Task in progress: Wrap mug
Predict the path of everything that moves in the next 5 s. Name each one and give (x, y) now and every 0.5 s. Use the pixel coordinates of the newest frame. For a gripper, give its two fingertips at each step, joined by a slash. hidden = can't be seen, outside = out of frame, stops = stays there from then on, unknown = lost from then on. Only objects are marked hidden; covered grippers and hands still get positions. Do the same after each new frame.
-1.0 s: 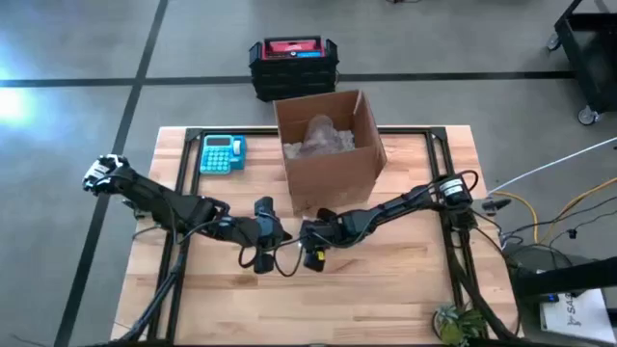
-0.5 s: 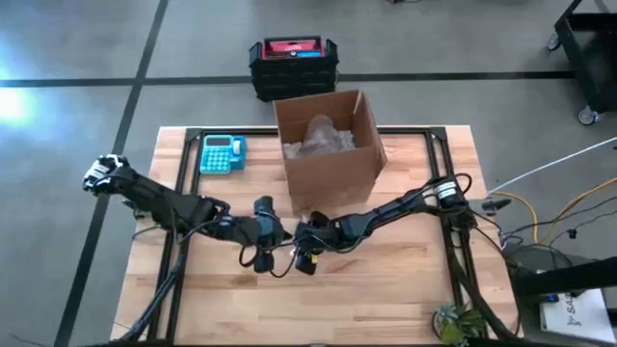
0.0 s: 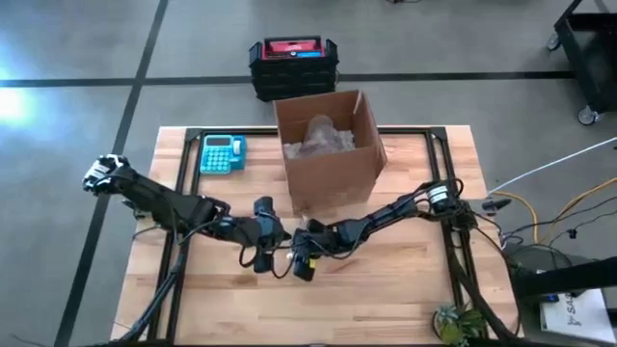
left gripper: (292, 236)/(292, 238) (292, 235)/(292, 237) (292, 235)/(292, 237) (292, 234)/(292, 236) (291, 233)/(291, 235) (288, 230)/(288, 232) (279, 217)/(279, 219) (271, 215)/(271, 218) (261, 214)/(261, 216) (270, 216)/(270, 218) (298, 219)/(298, 221)
right gripper: (290, 245)/(292, 240) (297, 231)/(298, 227) (304, 218)/(305, 214) (317, 196)/(317, 192) (338, 162)/(339, 157) (358, 145)/(360, 141) (375, 202)/(375, 198) (381, 218)/(380, 212) (382, 215)/(381, 209) (376, 210)/(376, 204) (370, 210)/(371, 206)

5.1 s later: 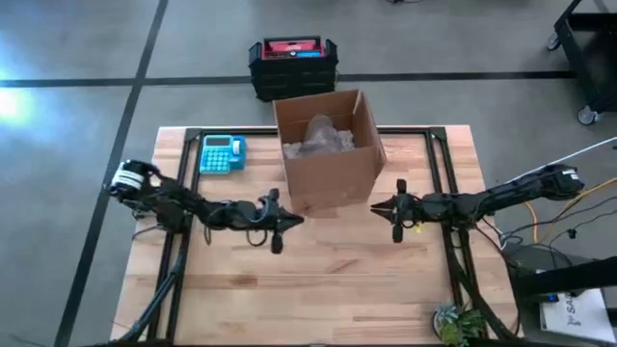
left gripper: (304, 219)/(304, 221) (302, 192)/(302, 195) (303, 192)/(303, 195) (292, 196)/(292, 199) (282, 201)/(282, 204) (271, 205)/(271, 207) (256, 205)/(256, 207) (249, 207)/(249, 208) stops
right gripper: (370, 210)/(370, 206) (370, 211)/(370, 205) (361, 205)/(362, 199) (365, 206)/(365, 199) (370, 206)/(369, 200) (374, 206)/(373, 200) (380, 207)/(379, 200) (380, 207)/(380, 202) (382, 206)/(382, 201) (386, 201)/(386, 196) (387, 199)/(387, 193)

